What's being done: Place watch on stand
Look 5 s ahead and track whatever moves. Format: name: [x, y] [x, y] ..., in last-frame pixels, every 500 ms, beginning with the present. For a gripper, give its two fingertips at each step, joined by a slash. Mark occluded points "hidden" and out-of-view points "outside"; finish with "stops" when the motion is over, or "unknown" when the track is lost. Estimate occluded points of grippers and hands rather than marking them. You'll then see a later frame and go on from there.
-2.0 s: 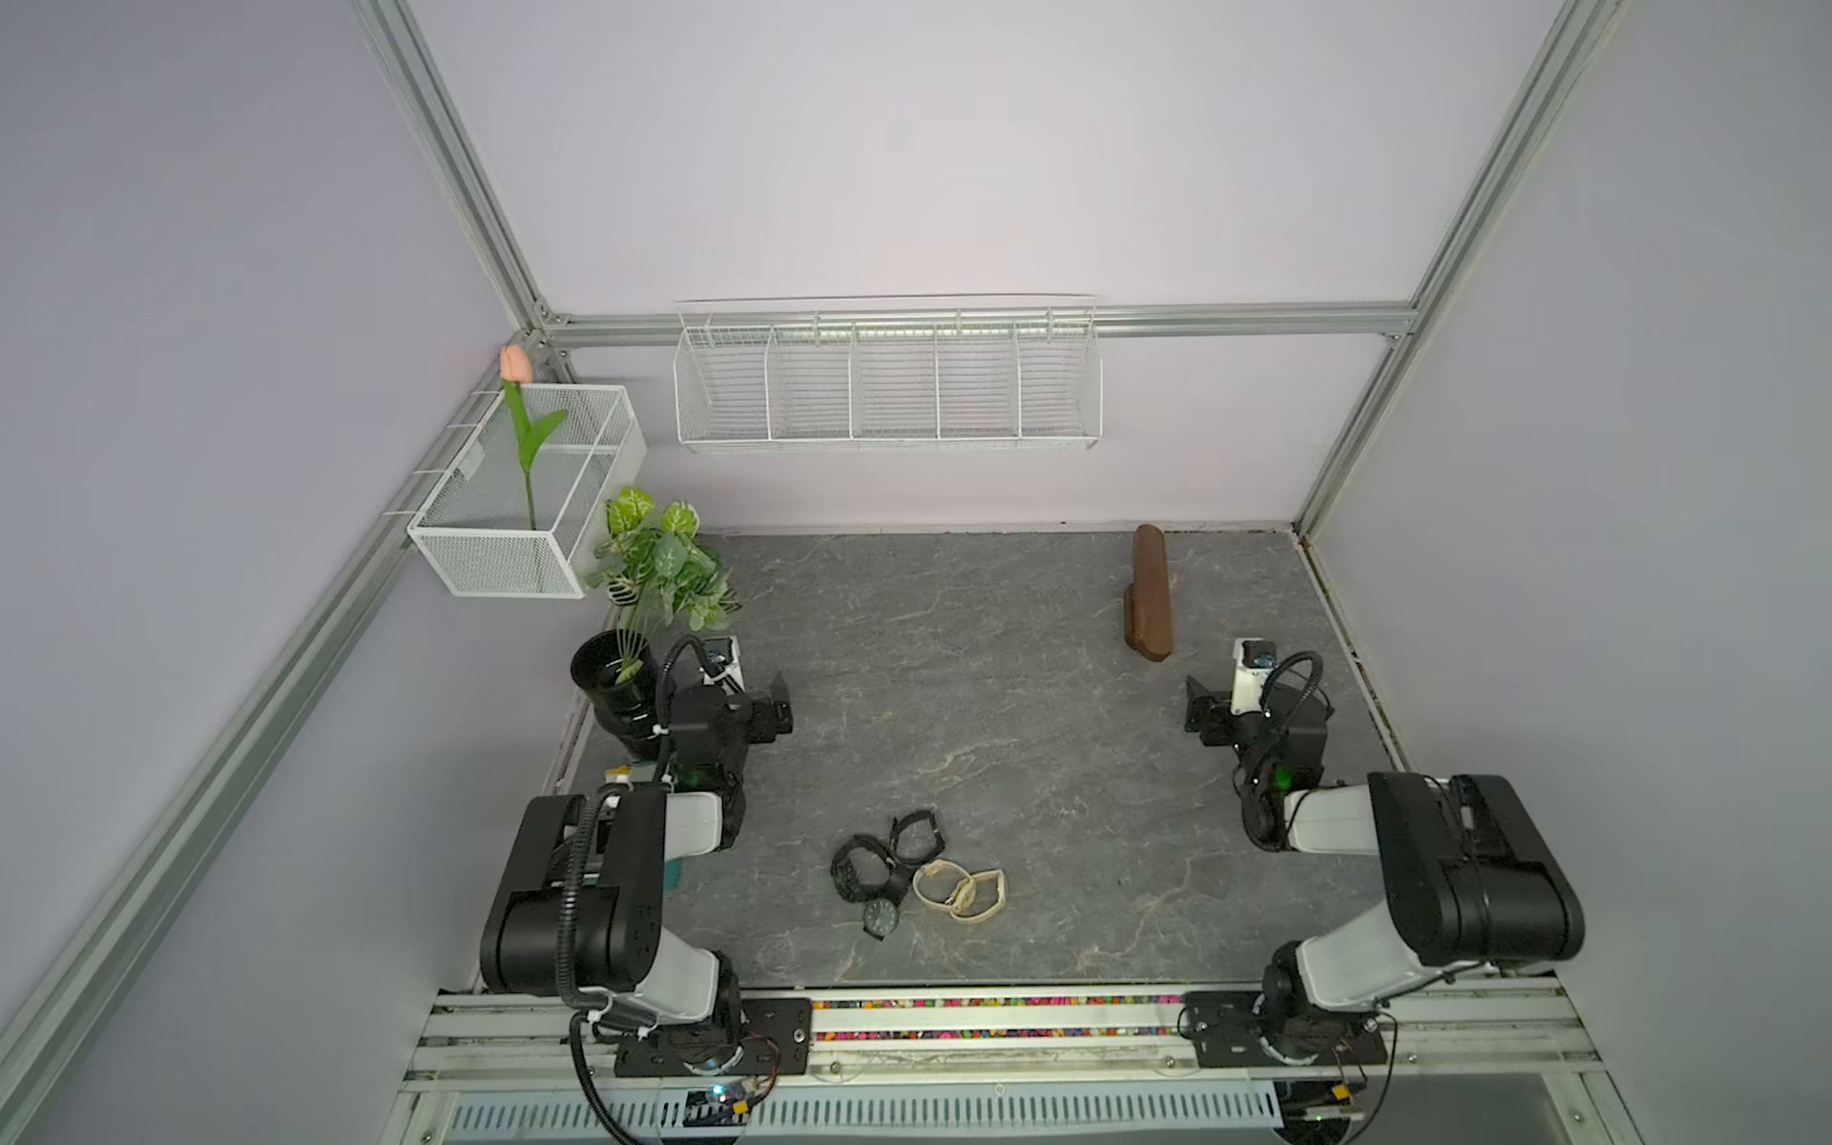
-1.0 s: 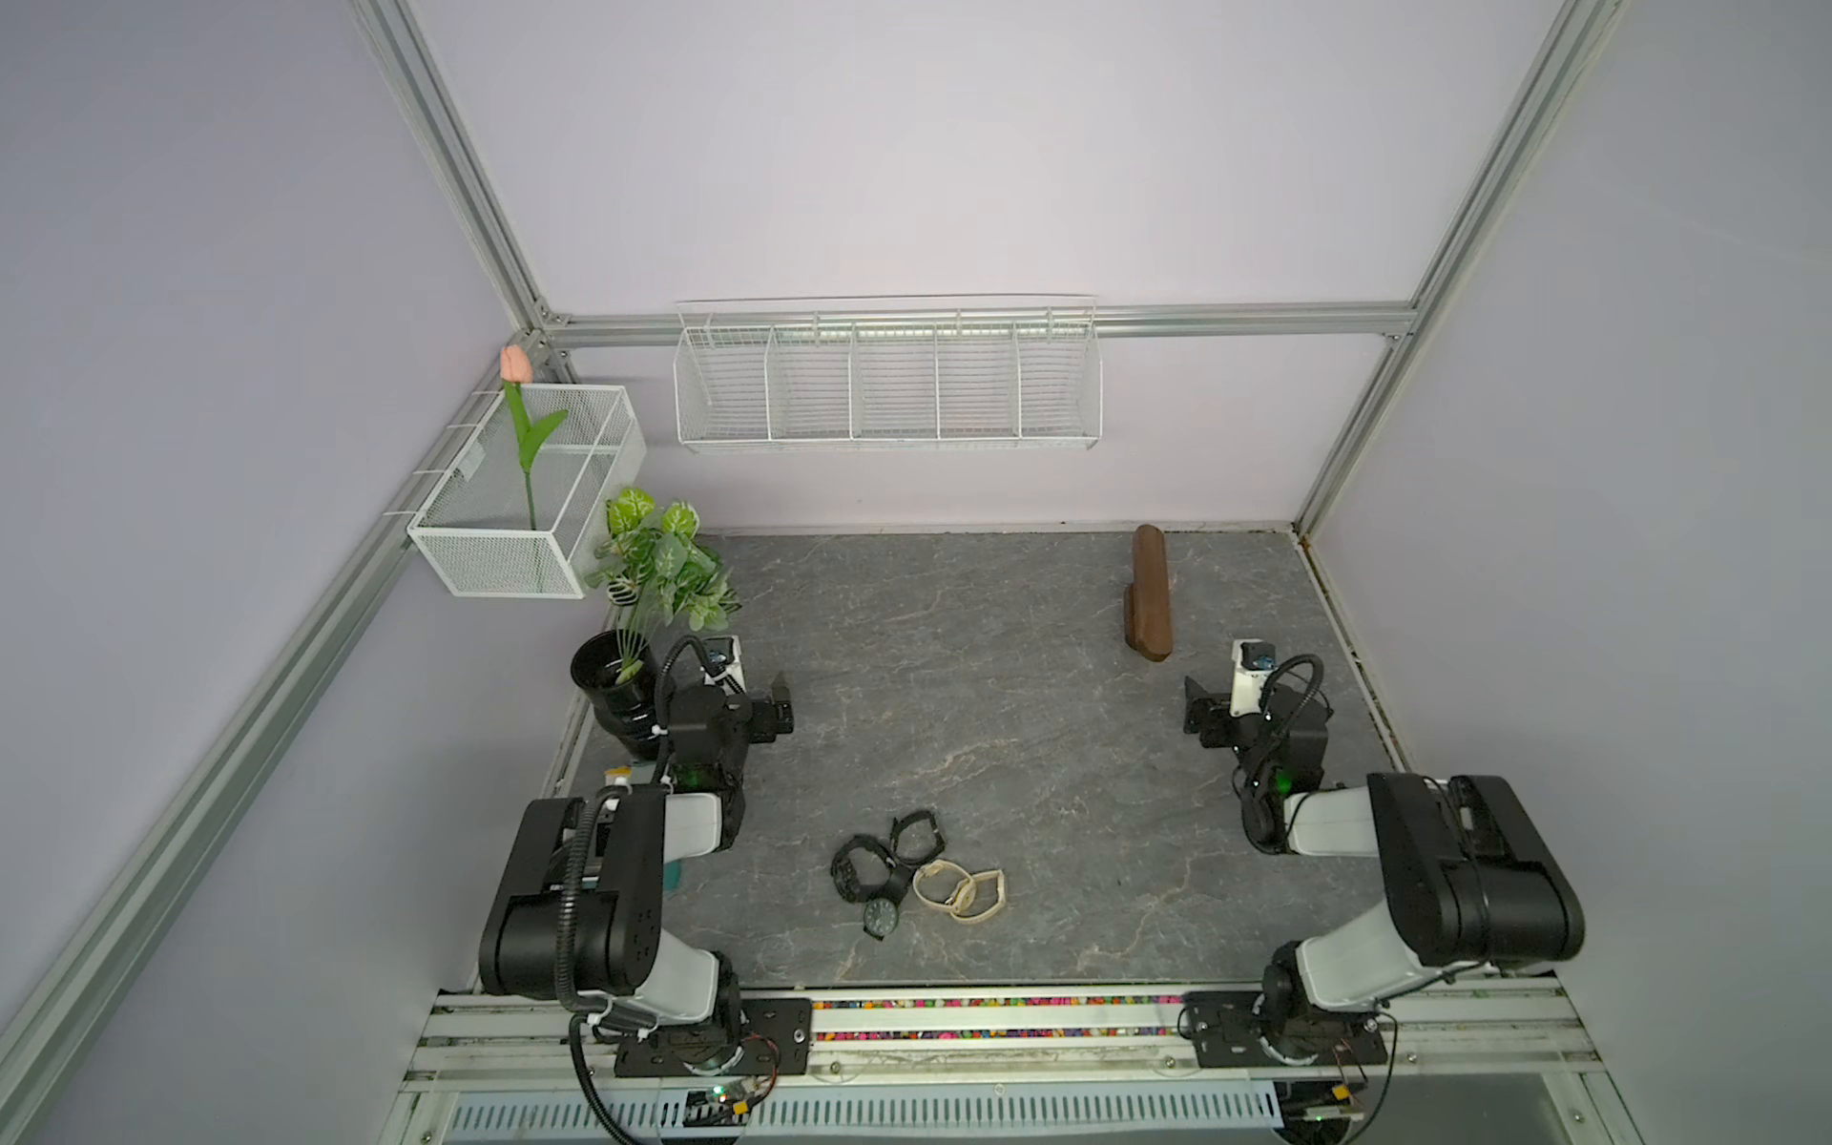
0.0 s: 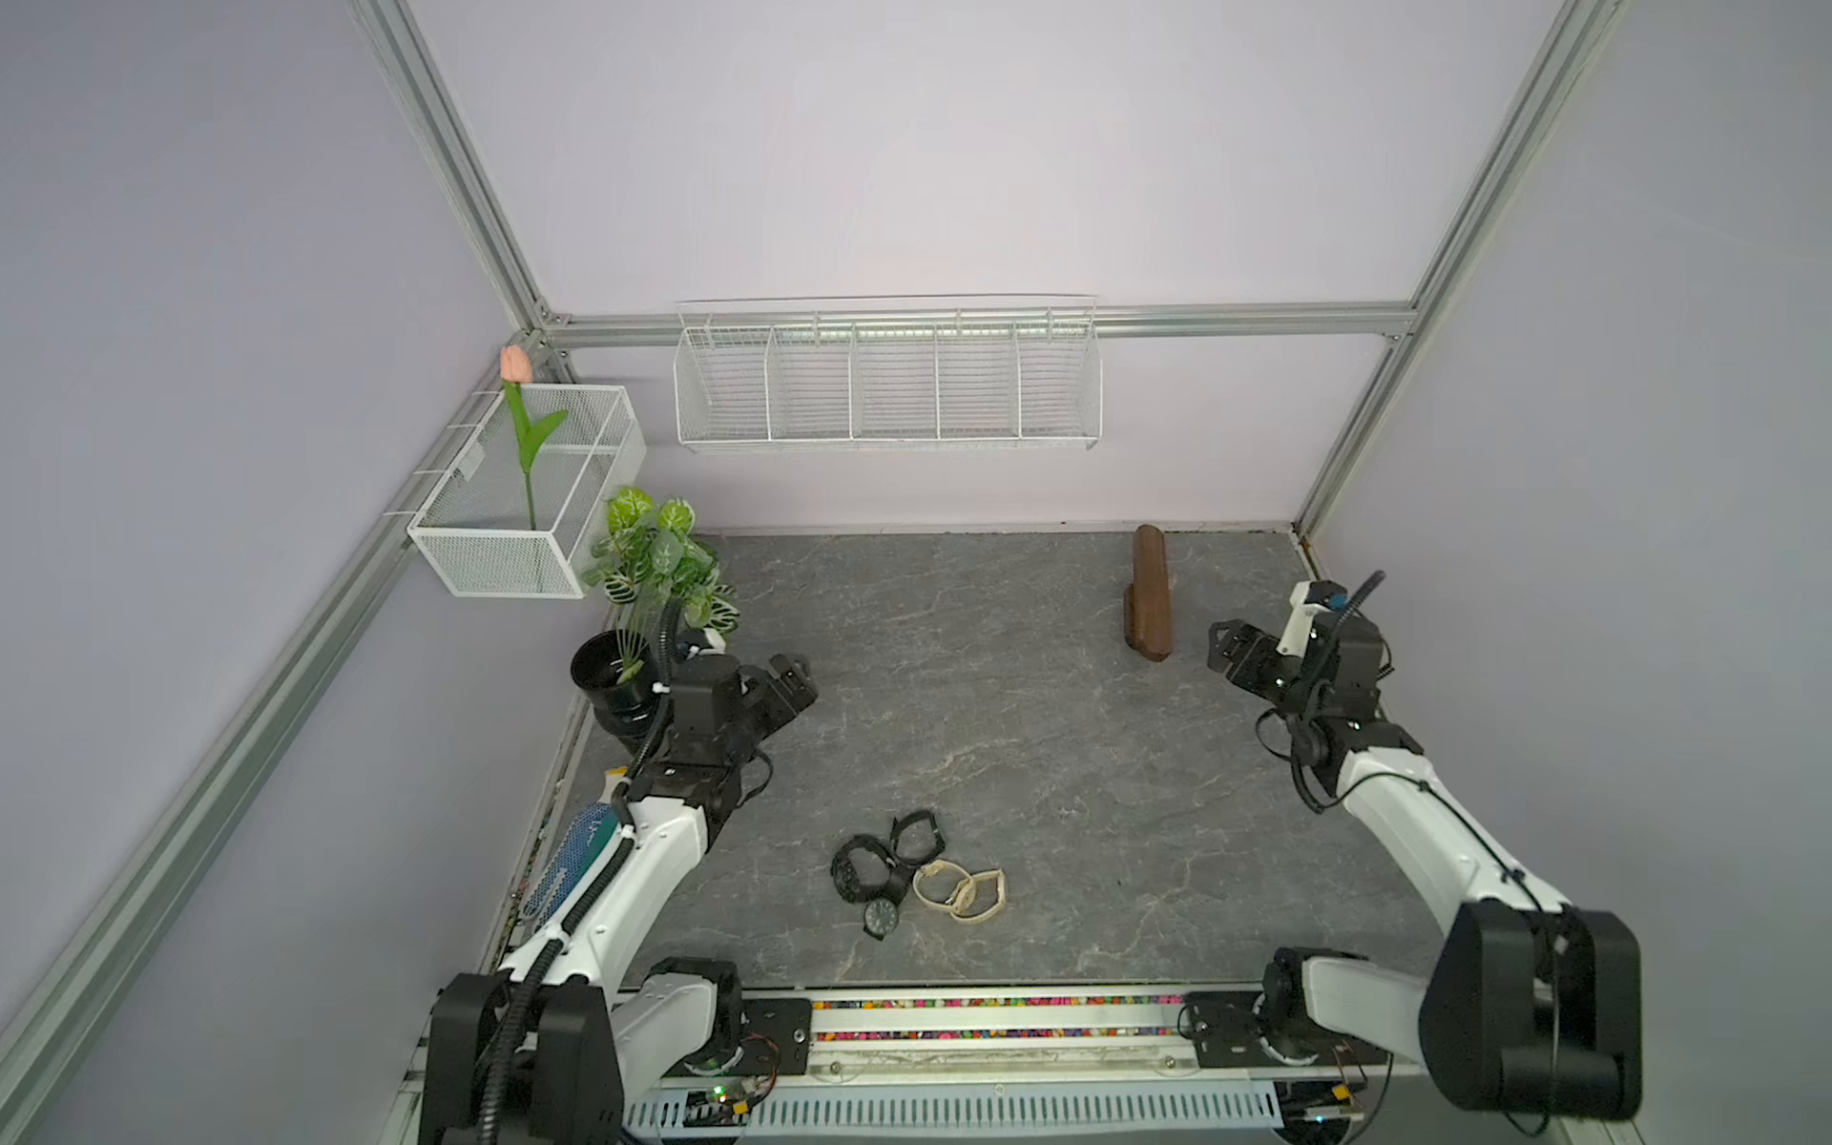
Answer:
wooden watch stand: [1148, 593] [1148, 593] [1148, 593] [1148, 593] [1145, 587] [1142, 587] [1136, 587] [1120, 598] [1041, 644] [1015, 655] [1013, 656]
robot's left gripper: [750, 699]/[805, 661] [806, 696]/[867, 674] [810, 691]/[871, 671] [835, 672]/[898, 658] [892, 670]/[957, 665] [877, 670]/[944, 666] [866, 678]/[934, 673] [861, 679]/[930, 675] [851, 691]/[921, 687] [849, 703]/[918, 698] [961, 678]/[1034, 690]
robot's right gripper: [1212, 626]/[1264, 651] [1152, 590]/[1202, 613] [1100, 613]/[1153, 635] [1064, 618]/[1116, 638] [1119, 568]/[1170, 593] [1123, 574]/[1163, 589] [1115, 582]/[1156, 594] [1104, 598]/[1135, 606] [1025, 651]/[1058, 655] [983, 654]/[1043, 661] [1110, 660]/[1167, 673]

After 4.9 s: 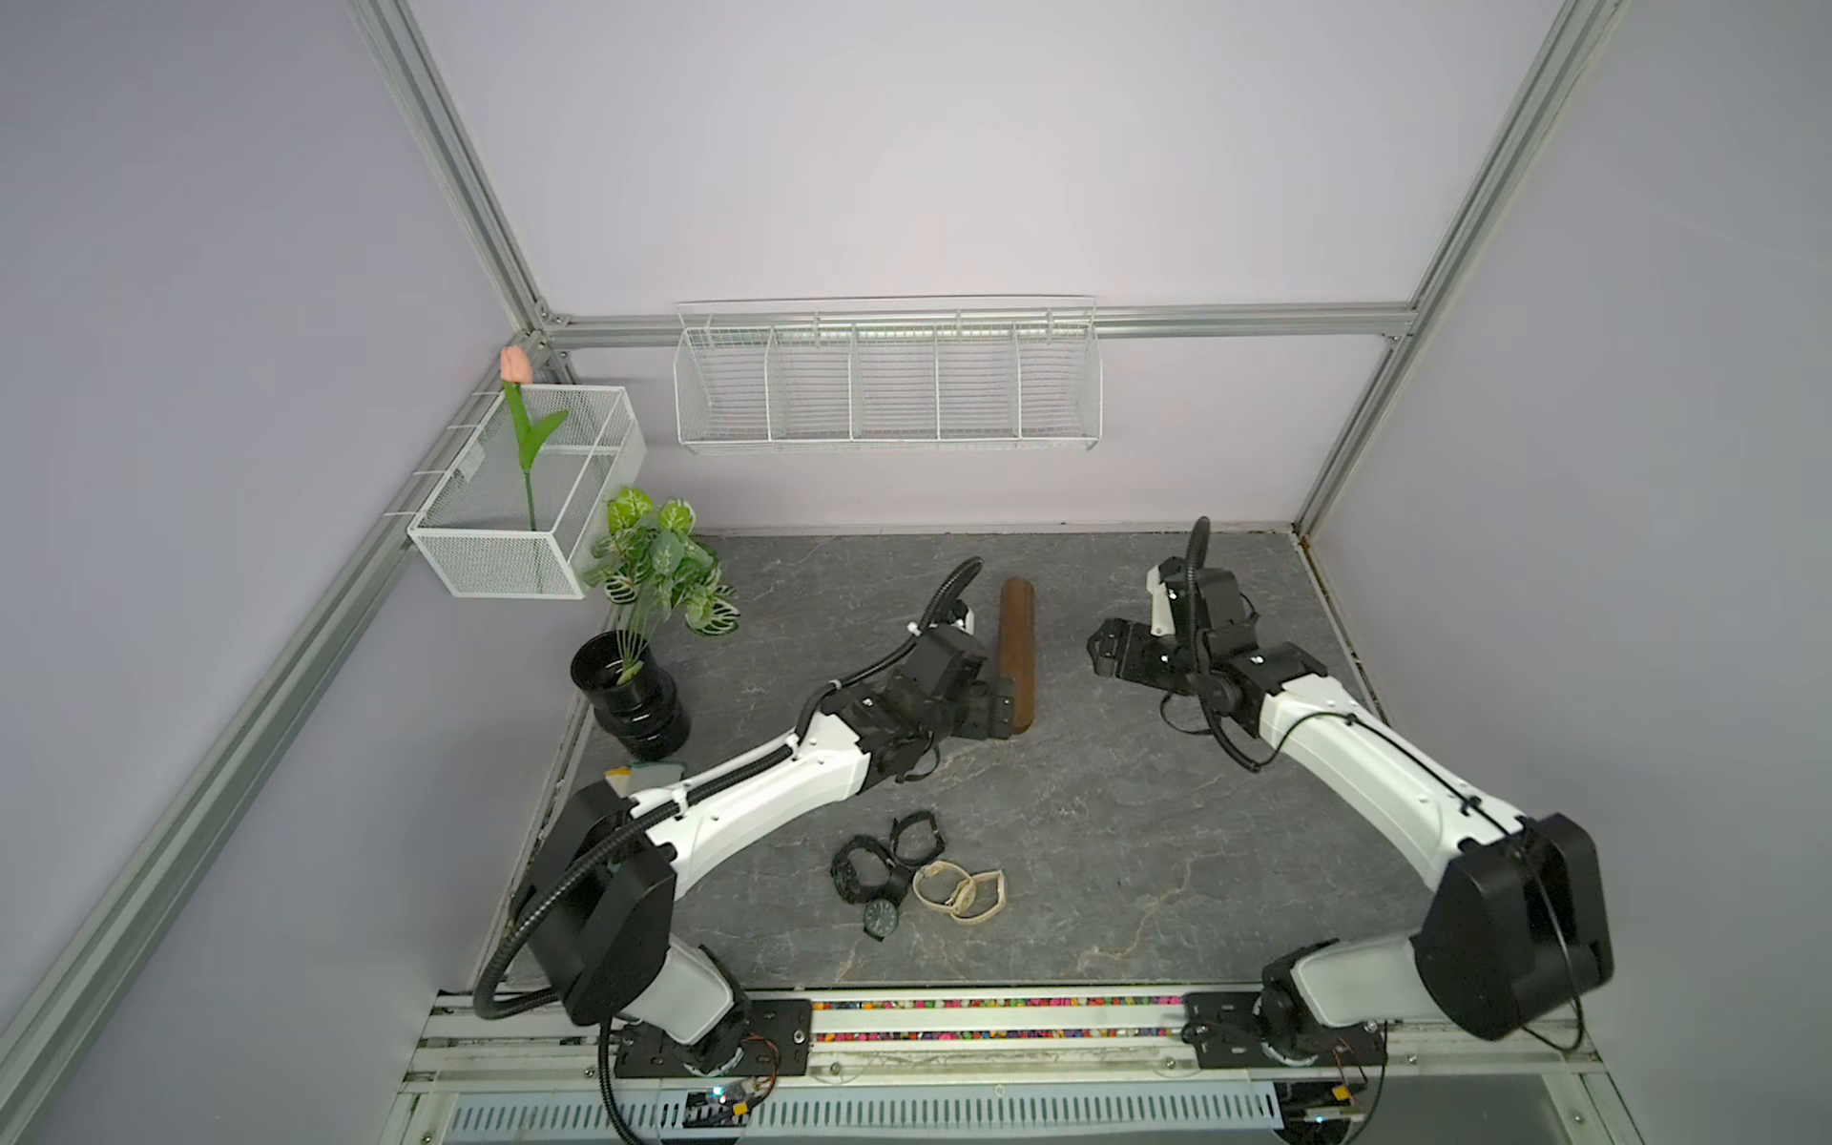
robot's left gripper: [937, 683]/[1010, 692] [981, 691]/[1045, 706] [954, 693]/[1009, 706] [908, 678]/[959, 684] [898, 649]/[948, 651] [878, 669]/[933, 670] [827, 731]/[887, 723] [803, 734]/[868, 721] [770, 742]/[842, 722] stops
robot's right gripper: [1088, 644]/[1144, 657] [1145, 692]/[1205, 704] [1143, 689]/[1203, 701] [1140, 693]/[1199, 705] [1140, 698]/[1199, 710] [1120, 723]/[1180, 730] [1060, 841]/[1126, 833] [1008, 874]/[1072, 855] [989, 881]/[1025, 865] [1001, 887]/[1023, 876] [1013, 878]/[1023, 873]

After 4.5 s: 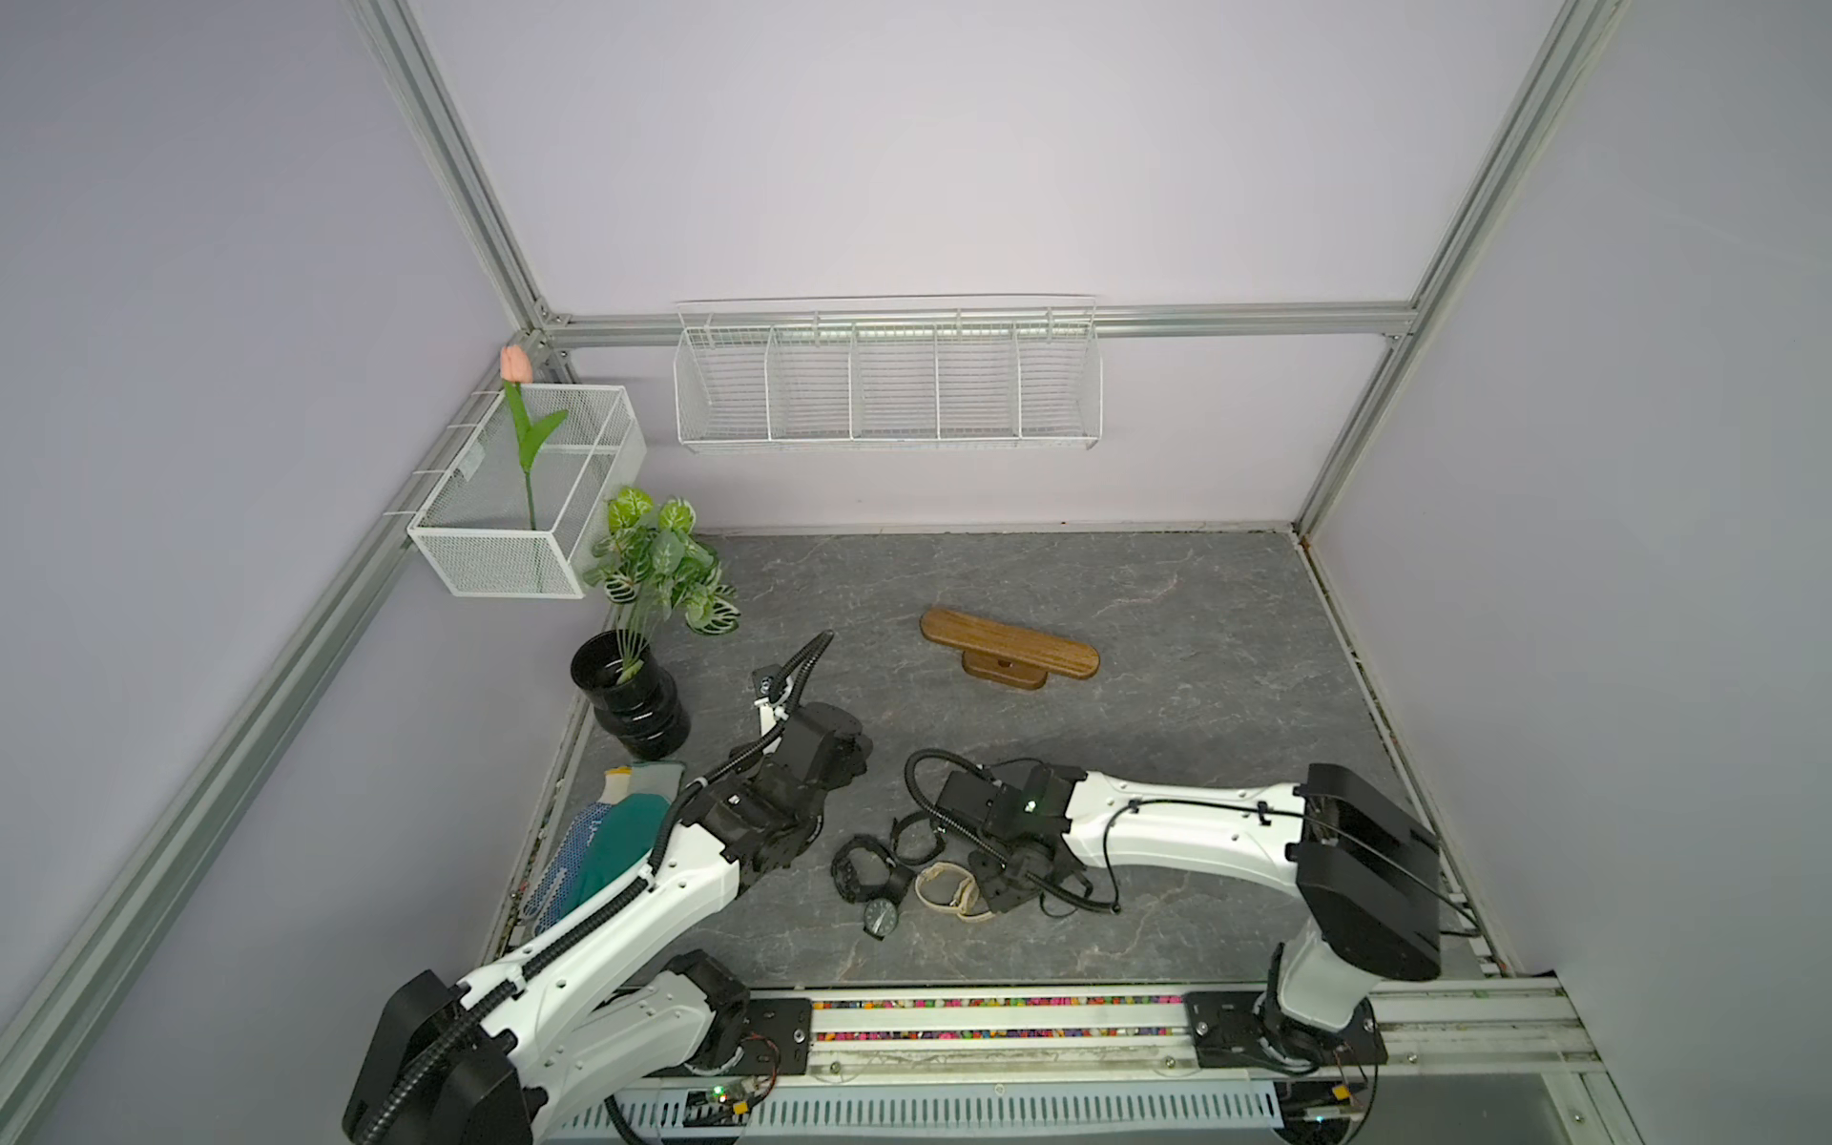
beige watch: [976, 896] [994, 886] [1012, 877] [1019, 873] [1020, 872] [1024, 868] [1036, 836] [1039, 789] [1030, 772] [1025, 767] hidden
beige watch: [942, 885] [956, 883] [970, 882] [976, 882] [978, 880] [986, 872] [1024, 845] stops
robot's left gripper: [767, 745]/[839, 724] [770, 746]/[842, 724] [785, 743]/[855, 722] [818, 739]/[885, 722] [817, 737]/[883, 720] [814, 736]/[881, 718] [818, 722]/[884, 701] [867, 734]/[922, 720] [936, 721]/[977, 717] [994, 744]/[1018, 745] [999, 752]/[1027, 755]
robot's right gripper: [1001, 887]/[1023, 876] [1013, 878]/[1023, 873] [1058, 818]/[1067, 813] [1067, 811]/[1087, 800] [1030, 860]/[1054, 845] [1037, 857]/[1042, 854] [1078, 793]/[1083, 790] [1081, 757]/[1087, 753] [1065, 760]/[1071, 757] [1051, 746]/[1057, 743] [1049, 744]/[1055, 741]

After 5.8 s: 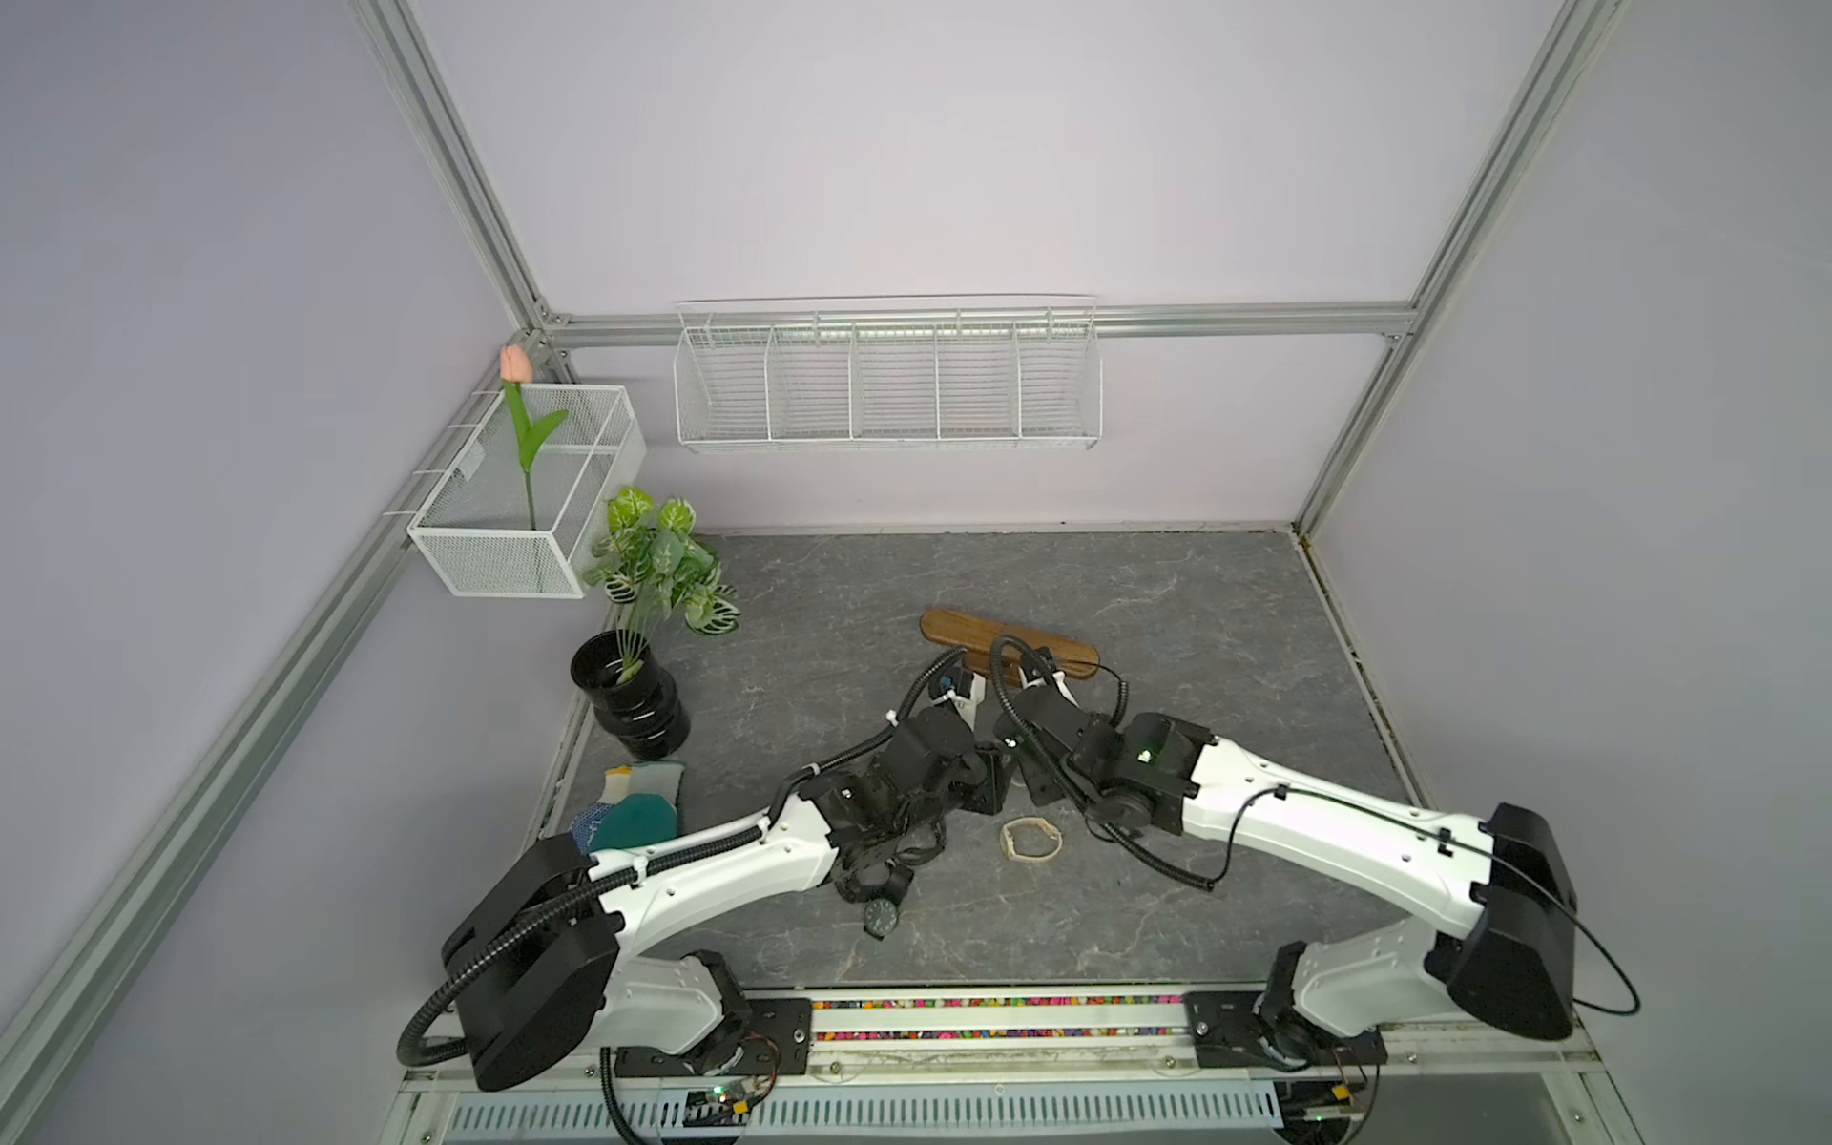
beige watch: hidden hidden [987, 722] [1004, 719] [1019, 725] [1019, 731] [1021, 735] [1027, 729] [1071, 716] [1119, 695] [1117, 674]
robot's left gripper: [996, 752]/[1018, 756] [997, 749]/[999, 749] [955, 708]/[958, 708] [993, 694]/[995, 696] [1002, 699]/[1003, 700] [1004, 707]/[1006, 709] [1007, 713]/[1009, 715] [1006, 715]/[1008, 717] [979, 698]/[1008, 718] [882, 595]/[931, 592] [883, 575]/[936, 565]
robot's right gripper: [1047, 740]/[1054, 737] [1031, 745]/[1051, 737] [1068, 750]/[1119, 724] [1066, 783]/[1110, 735] [1033, 782]/[1067, 737] [1015, 759]/[1046, 727] [1019, 759]/[1042, 738] [1023, 755]/[1042, 738] [1082, 705]/[1105, 698] [1133, 684]/[1158, 683] [1118, 660]/[1142, 658]

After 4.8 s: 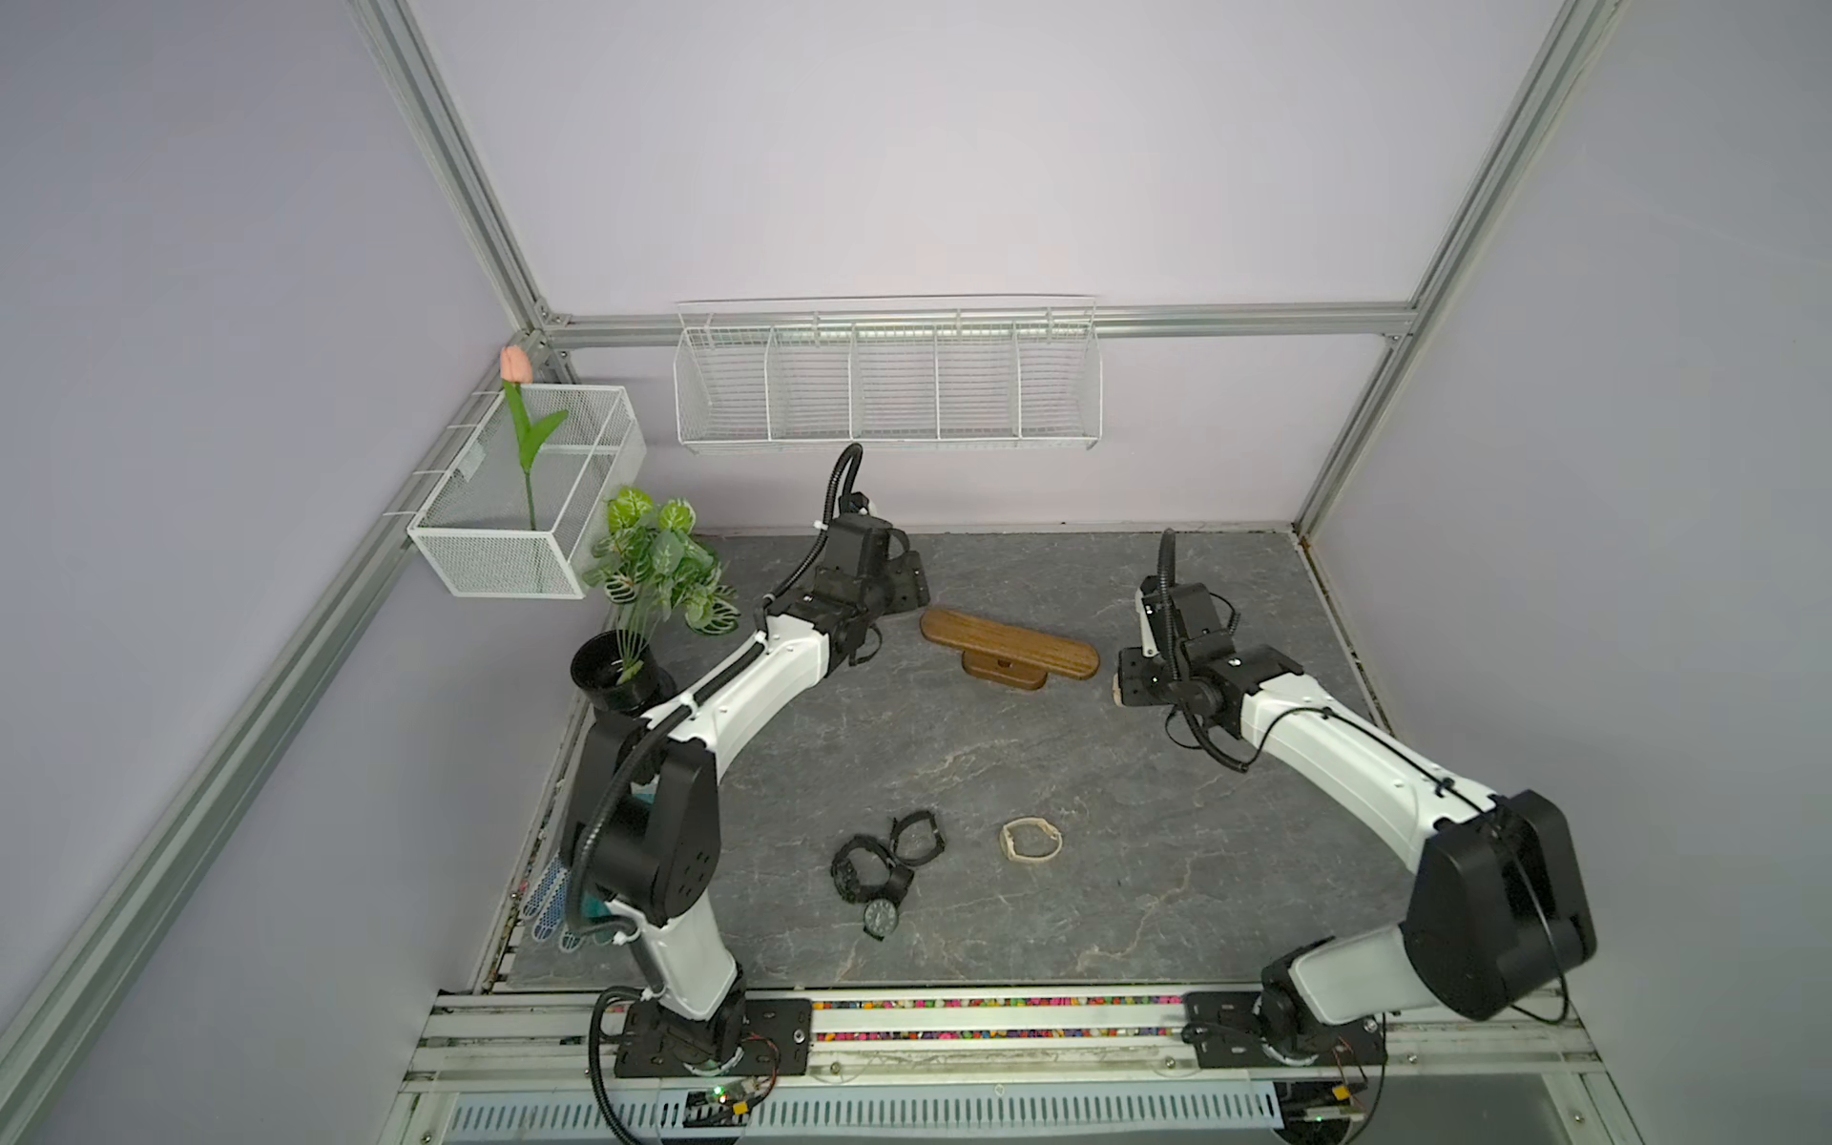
beige watch: [1122, 681] [1111, 665] hidden [1094, 673] [1083, 672] [1069, 671] [1054, 670] [1040, 672] [1026, 675] stops
robot's left gripper: [871, 577]/[923, 568] [897, 574]/[952, 565] [920, 591]/[962, 585] [936, 613]/[971, 608] [940, 628]/[973, 624] [942, 637]/[976, 634] [940, 650]/[976, 647] [936, 650]/[976, 645] [932, 649]/[973, 644] [927, 651]/[971, 646] [880, 668]/[935, 661]
robot's right gripper: [1125, 670]/[1150, 669] [1110, 650]/[1134, 648] [1096, 646]/[1119, 644] [1082, 650]/[1104, 647] [1085, 656]/[1108, 653] [1073, 657]/[1096, 654] [1052, 662]/[1075, 658] [1030, 666]/[1053, 660] [1014, 672]/[1038, 664] [1005, 672]/[1038, 662] [1030, 691]/[1081, 674]

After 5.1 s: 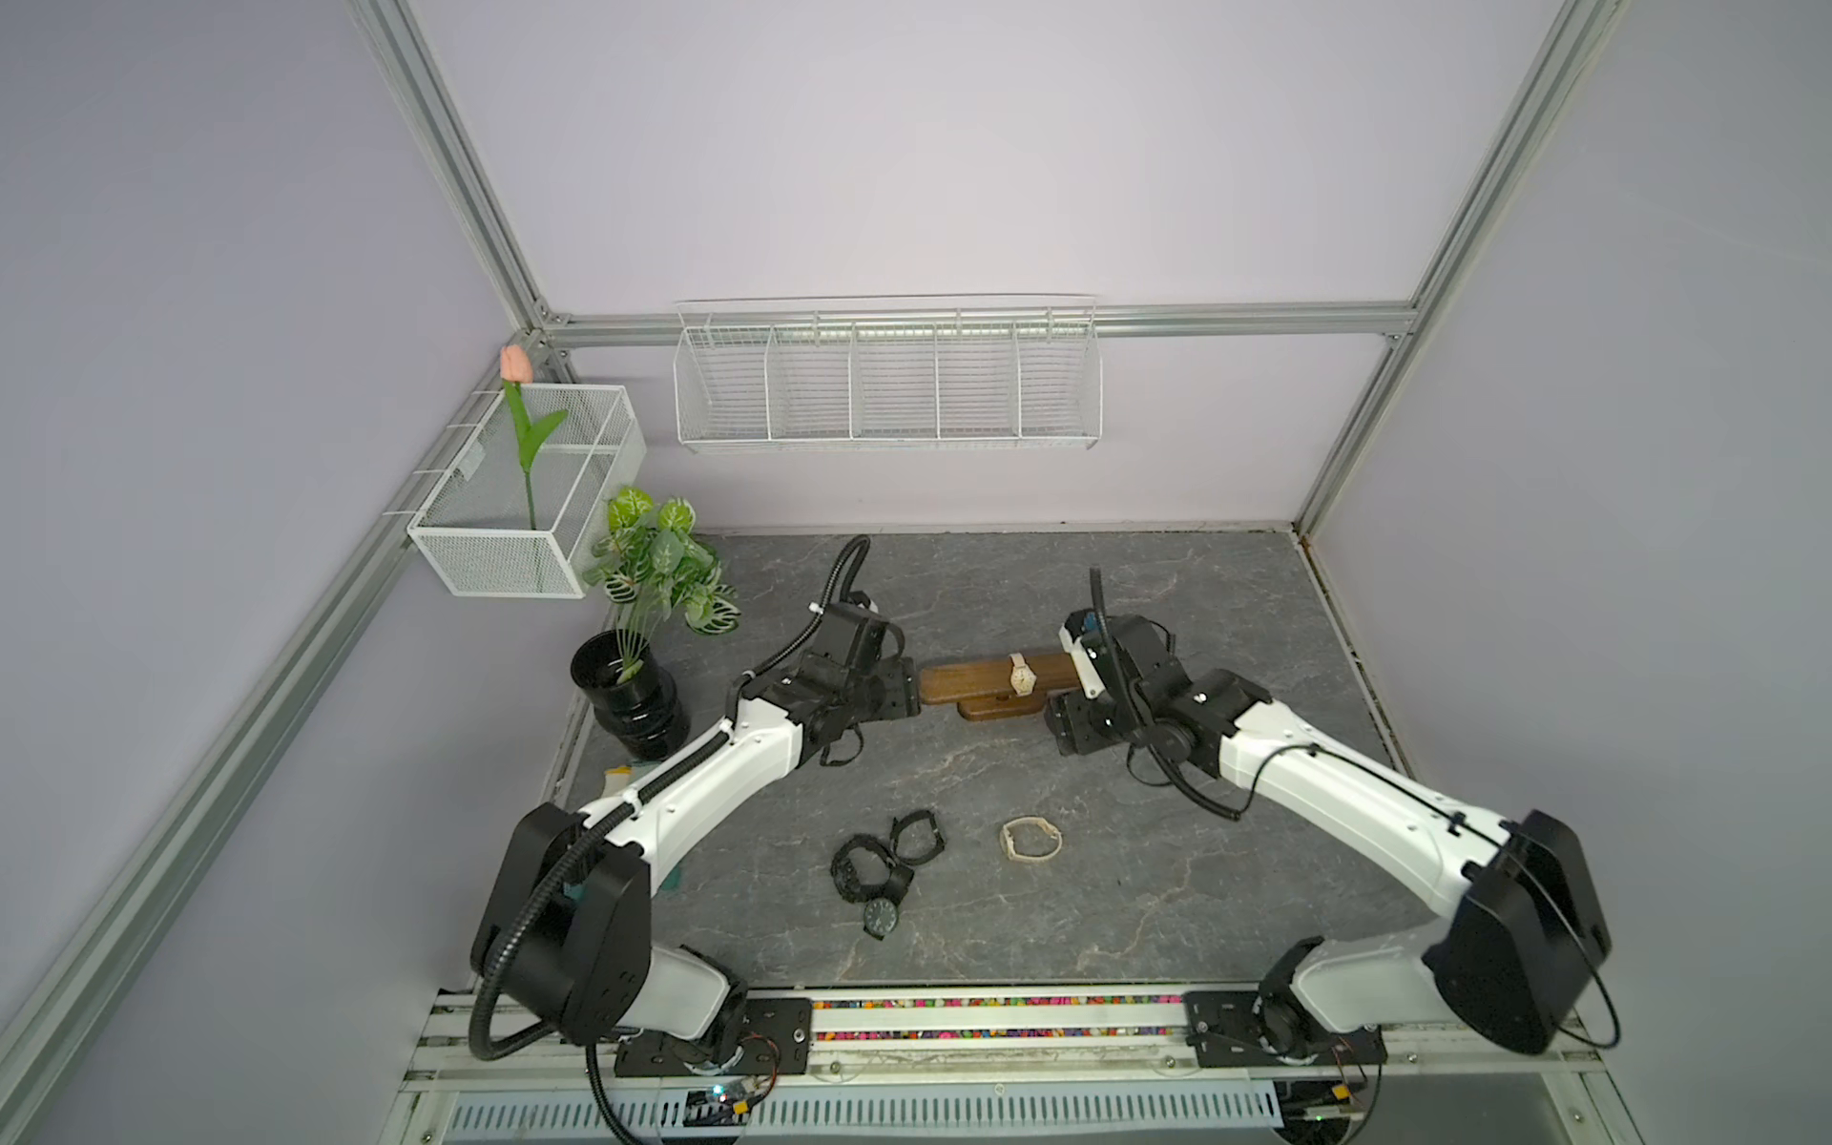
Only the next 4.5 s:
beige watch: [1030, 839] [1030, 839] [1030, 839] [1030, 839] [1030, 839] [1012, 809] [1017, 797] hidden hidden hidden
robot's left gripper: [866, 690]/[918, 684] [817, 760]/[873, 752] [794, 774]/[857, 761] [799, 772]/[863, 761] [802, 770]/[865, 760] [839, 759]/[899, 757] [877, 731]/[929, 743] stops
robot's right gripper: [1048, 721]/[1099, 704] [1045, 825]/[1086, 809] [998, 829]/[1028, 817] [996, 845]/[1021, 833] [1004, 846]/[1012, 842] [998, 820]/[1001, 818] [1018, 789]/[1021, 787] [1019, 834]/[1022, 832] stops

